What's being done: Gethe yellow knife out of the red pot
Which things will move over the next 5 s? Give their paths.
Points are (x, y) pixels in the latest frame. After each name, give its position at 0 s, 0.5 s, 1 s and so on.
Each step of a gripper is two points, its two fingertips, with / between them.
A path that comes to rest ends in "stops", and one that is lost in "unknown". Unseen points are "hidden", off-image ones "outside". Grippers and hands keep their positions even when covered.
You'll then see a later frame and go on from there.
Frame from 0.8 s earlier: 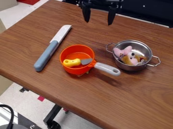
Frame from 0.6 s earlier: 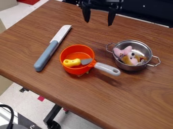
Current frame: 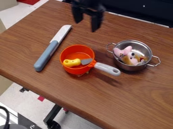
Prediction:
yellow-handled toy knife: (77, 62) (77, 62) (77, 62) (77, 62) (77, 62) (77, 62) (76, 61) (77, 55) (77, 39) (82, 25) (88, 27)
black robot gripper: (78, 23)/(94, 32) (72, 33)/(84, 44) (67, 37)/(78, 50) (66, 42)/(76, 55) (67, 48)/(77, 62) (69, 53)/(77, 65) (71, 59)/(77, 67) (73, 57)/(77, 61) (73, 41)/(78, 45) (78, 27)/(85, 30) (84, 30)/(92, 32)

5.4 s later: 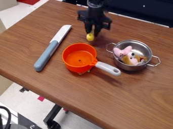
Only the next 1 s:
yellow-handled toy knife: (92, 32) (91, 35) (90, 37)
black robot gripper: (89, 34)/(96, 36) (85, 35)/(96, 38) (82, 35)/(97, 39)

